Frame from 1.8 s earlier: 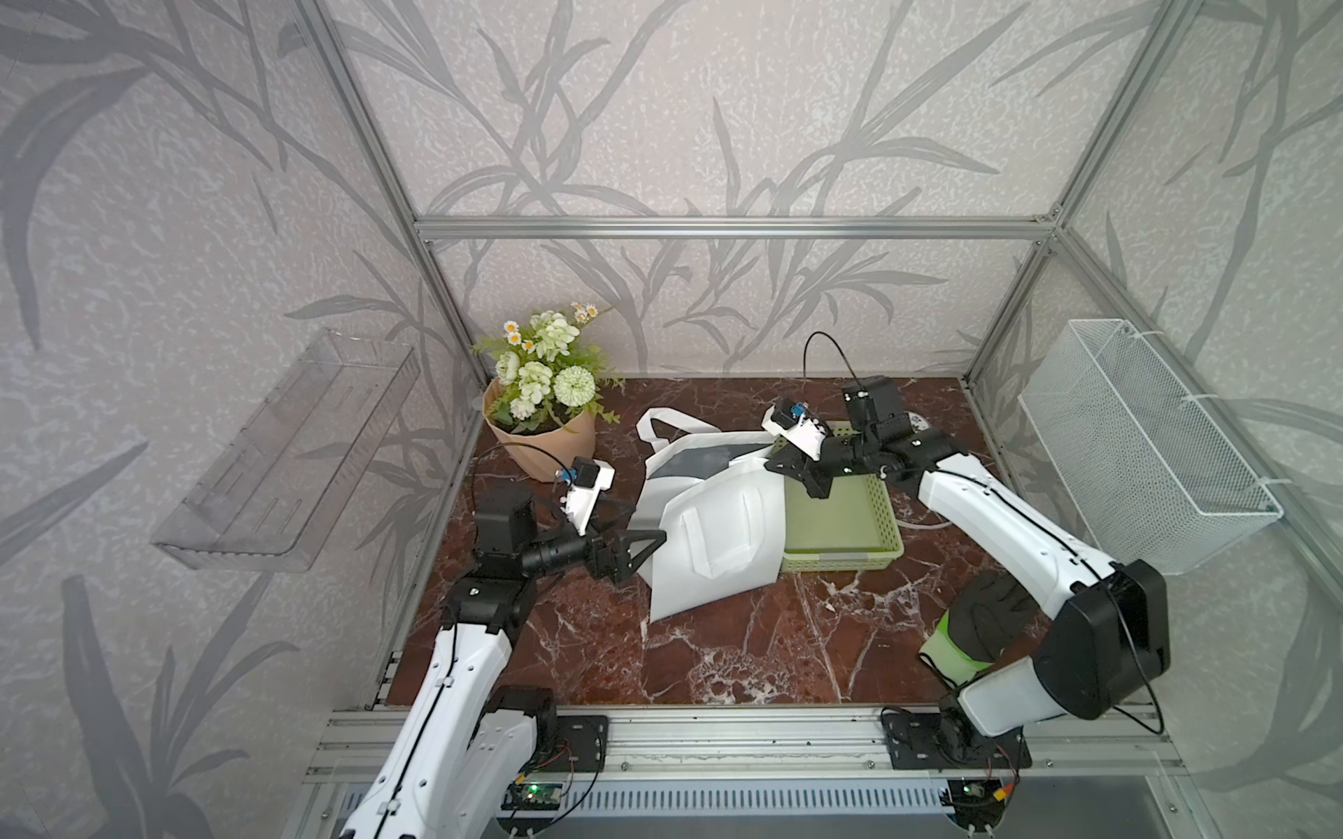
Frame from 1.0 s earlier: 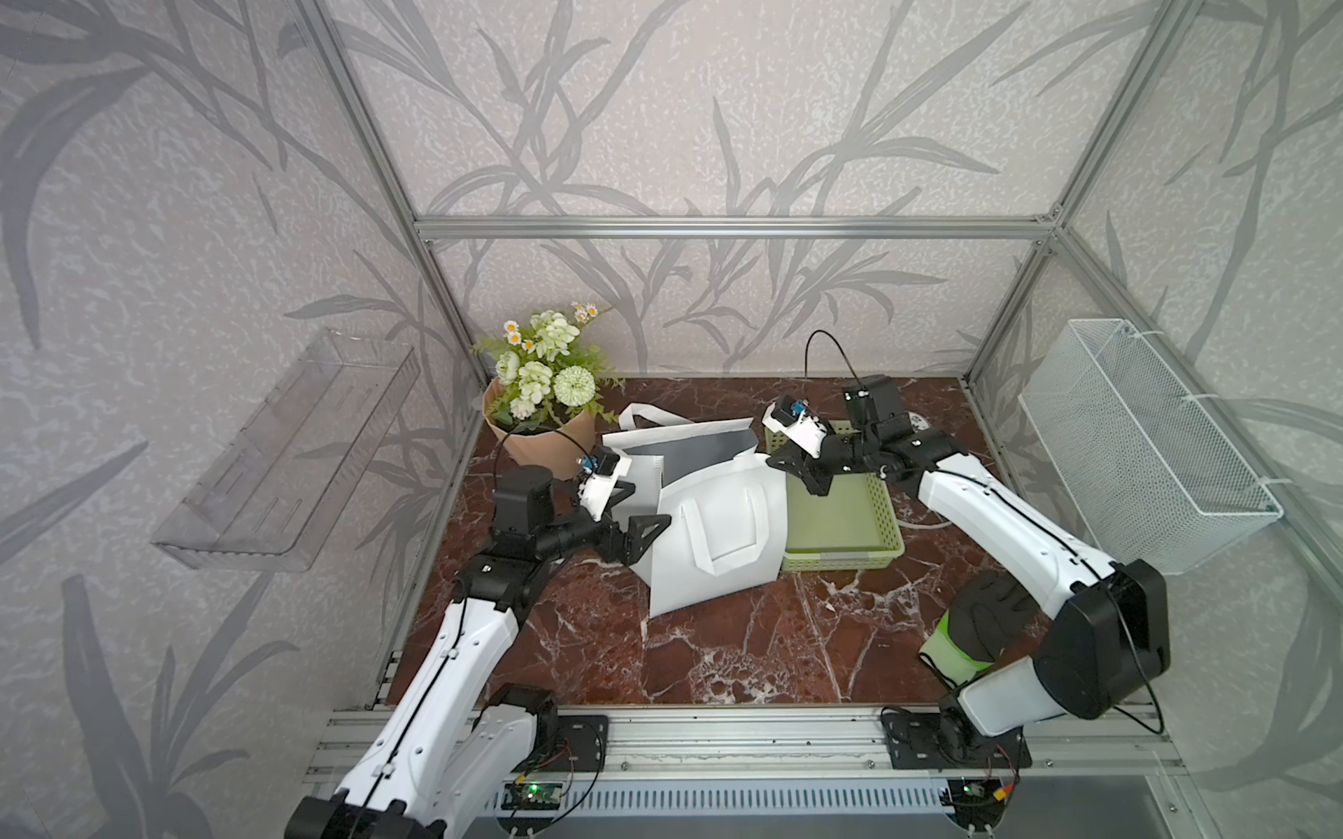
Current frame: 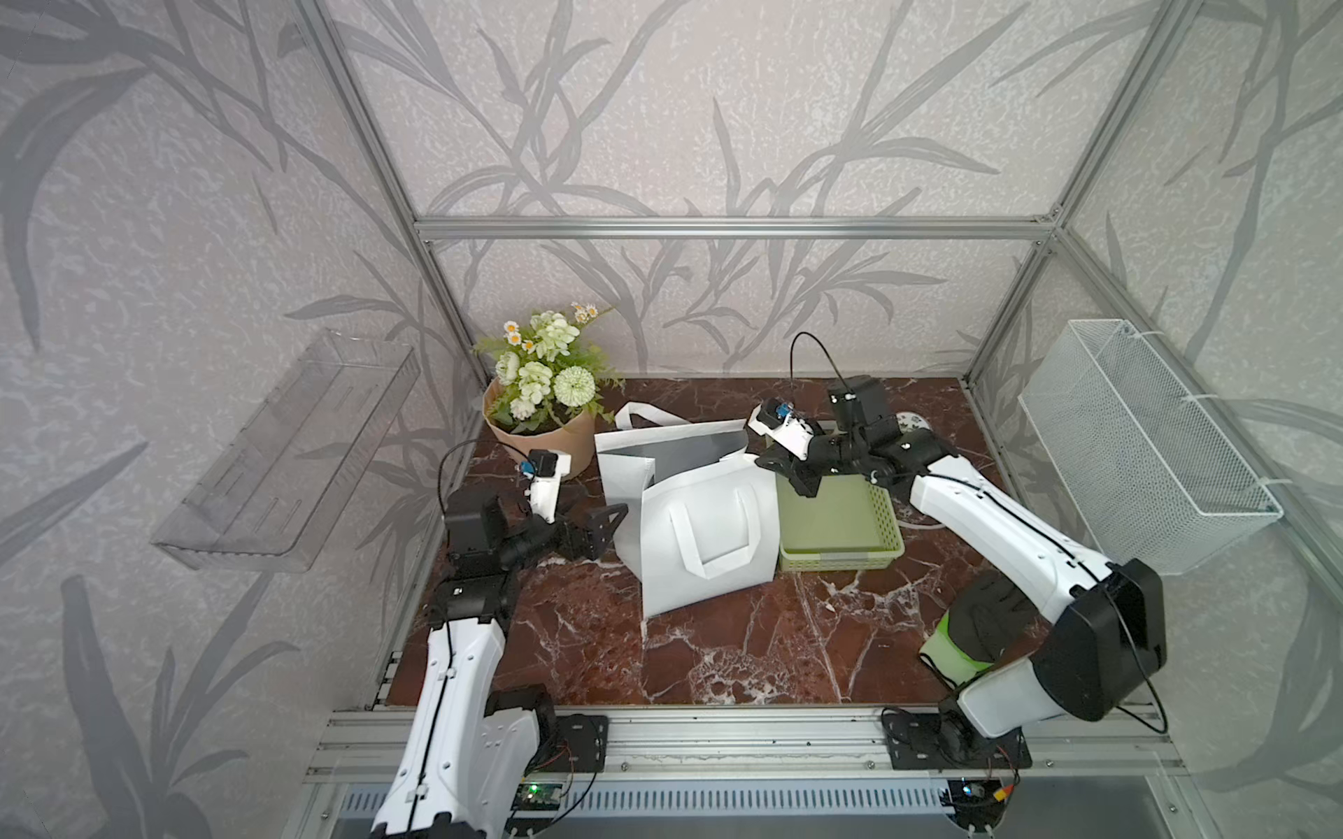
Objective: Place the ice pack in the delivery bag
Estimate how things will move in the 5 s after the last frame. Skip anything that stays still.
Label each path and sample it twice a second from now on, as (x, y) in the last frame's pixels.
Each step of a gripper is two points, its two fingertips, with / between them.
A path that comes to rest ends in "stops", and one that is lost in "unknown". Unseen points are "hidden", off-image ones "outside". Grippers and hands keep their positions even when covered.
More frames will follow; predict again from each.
robot's left gripper: (585, 489)/(624, 507) (593, 466)/(626, 482) (621, 474)/(648, 496) (635, 487)/(661, 512) (641, 498)/(667, 523) (655, 496)/(684, 522) (665, 495)/(677, 503) (657, 496)/(661, 499) (645, 495)/(646, 496) stops
robot's right gripper: (758, 462)/(758, 460) (759, 460)/(759, 458) (757, 456)/(758, 454) (753, 452)/(754, 450) (748, 452)/(749, 450) (746, 451)/(747, 449) (747, 457)/(758, 438) (758, 468)/(772, 424) (726, 452)/(733, 409) (707, 448)/(707, 421) (728, 466)/(728, 463)

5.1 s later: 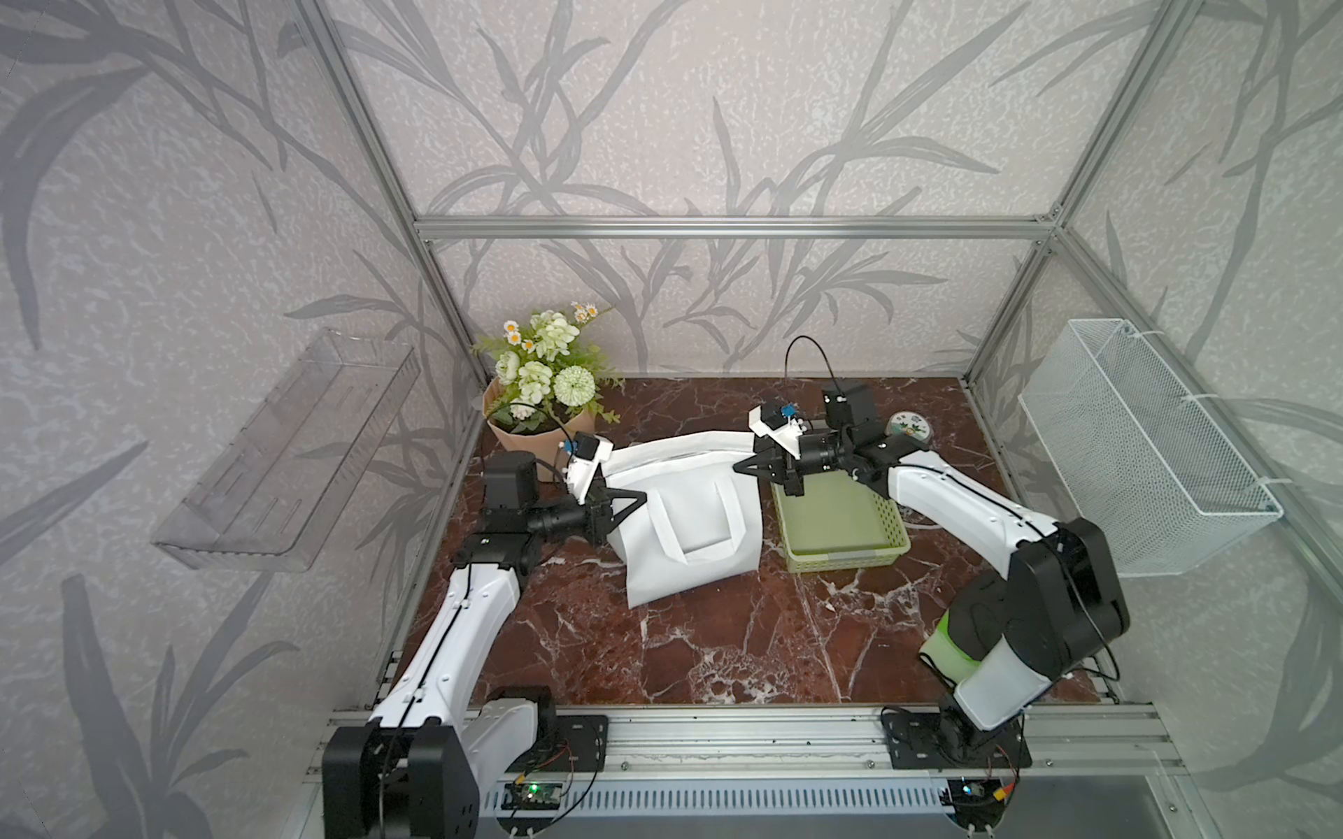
white delivery bag: (684, 514) (708, 517) stops
robot's left gripper: (643, 496)/(643, 496) (678, 498)/(678, 499) (623, 450)/(656, 474) (632, 342)/(673, 355) (679, 393)/(711, 420) (698, 419)/(724, 454) (704, 425)/(732, 463) (686, 371)/(723, 400) (691, 402)/(724, 430) (700, 422)/(730, 453) (705, 433)/(733, 464)
robot's right gripper: (735, 467)/(735, 465) (768, 479)/(768, 477) stops

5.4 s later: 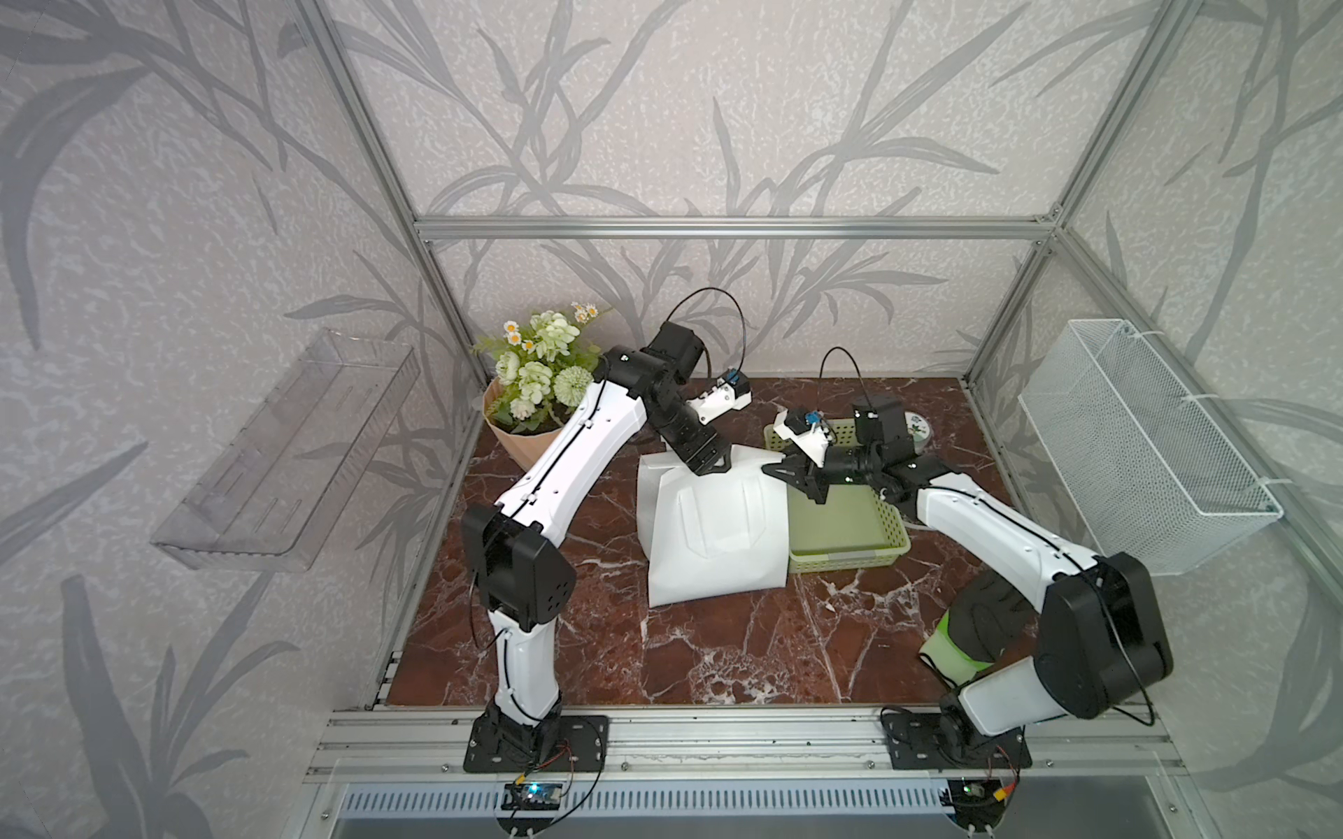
robot's left gripper: (705, 442)/(729, 469) (711, 448)/(731, 471) (713, 449)/(733, 472) (713, 450)/(736, 478) (630, 443)/(670, 467) (639, 467)/(674, 491) (662, 469)/(674, 479) (669, 479)/(670, 480) (670, 478)/(671, 479) (670, 476)/(671, 477) (652, 473)/(664, 485)
robot's right gripper: (763, 469)/(765, 462) (774, 483)/(784, 444) (760, 462)/(771, 439) (763, 465)/(765, 459) (766, 463)/(766, 461) (766, 462)/(767, 460) (769, 459)/(770, 458) (775, 456)/(784, 438) (724, 432)/(734, 402) (714, 451)/(720, 431) (718, 456)/(723, 442)

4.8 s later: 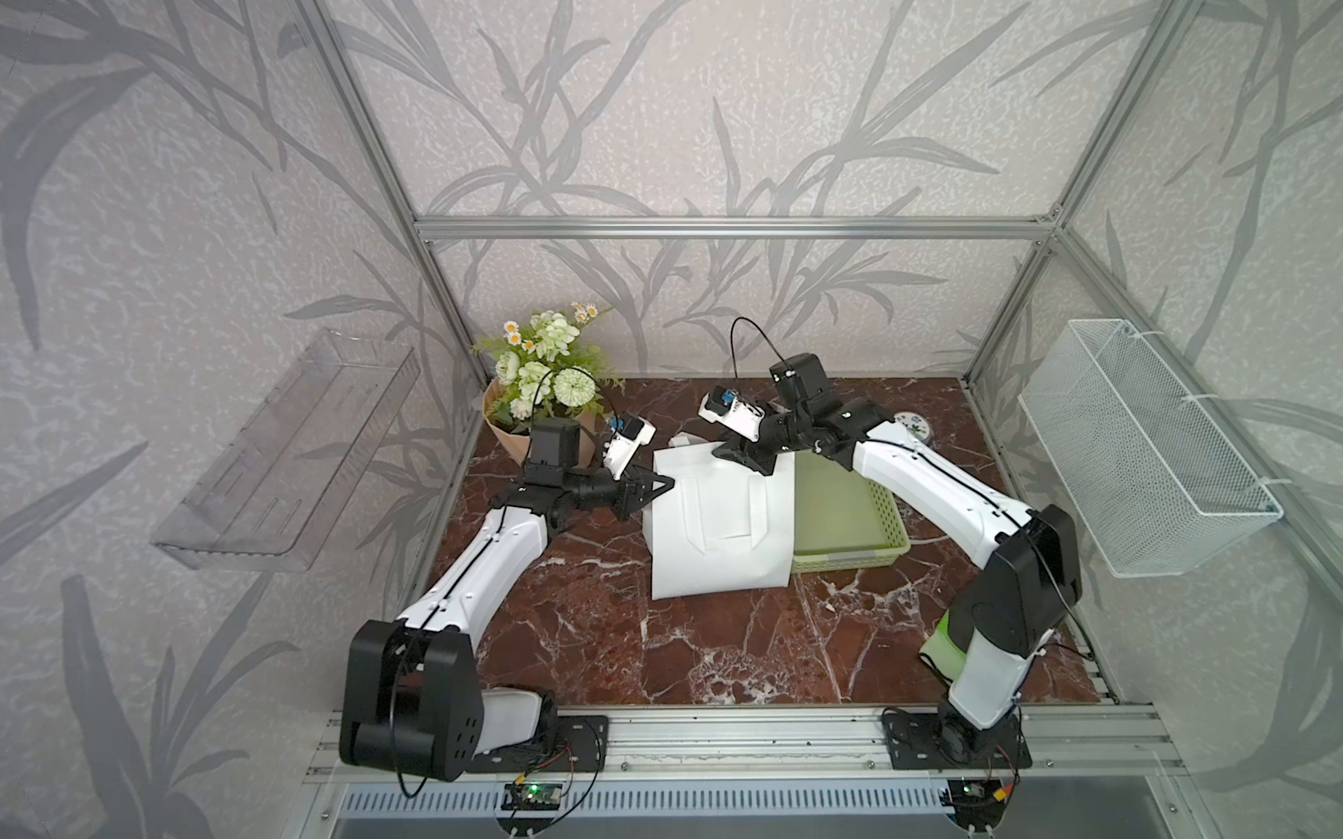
white delivery bag: (722, 516) (722, 518) (722, 518) (724, 520) (722, 524) (720, 524) (716, 524) (716, 524) (712, 501) (703, 456) (699, 435)
robot's left gripper: (669, 480)/(671, 483) (636, 456)/(660, 473) (676, 436)/(696, 451) (687, 463)/(688, 464) (684, 471)/(684, 472) (678, 471)/(678, 472) (671, 460)/(682, 483) (688, 470)/(696, 490) (684, 467)/(685, 468) (679, 407)/(680, 408) (659, 381)/(690, 409)
robot's right gripper: (715, 453)/(720, 438) (720, 458)/(725, 444) (720, 458)/(724, 443) (721, 463)/(727, 441) (753, 487)/(758, 463) (774, 487)/(775, 476) (789, 481)/(790, 480) (787, 479)/(787, 478) (778, 449)/(779, 448) (752, 379)/(753, 378) (733, 380)/(757, 341)

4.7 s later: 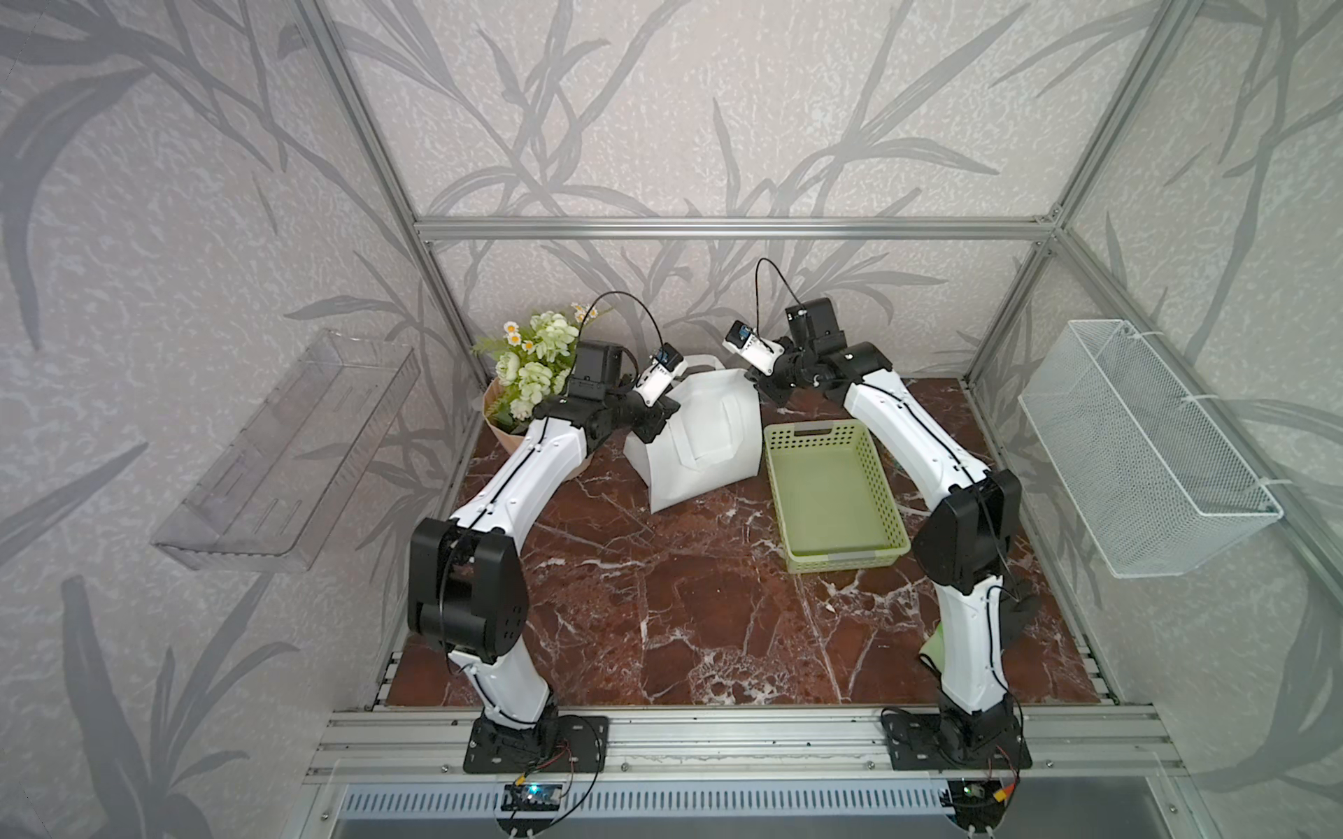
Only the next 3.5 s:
robot's left gripper: (678, 405)/(679, 406) (625, 362)/(669, 393) (528, 457)/(592, 461) (492, 528)/(553, 513) (487, 537)/(545, 519) (507, 518)/(562, 504) (522, 504)/(575, 495) (520, 496)/(572, 486)
robot's right gripper: (744, 376)/(746, 373) (764, 360)/(800, 314) (876, 443)/(937, 418) (897, 517)/(955, 517) (879, 490)/(930, 492) stops

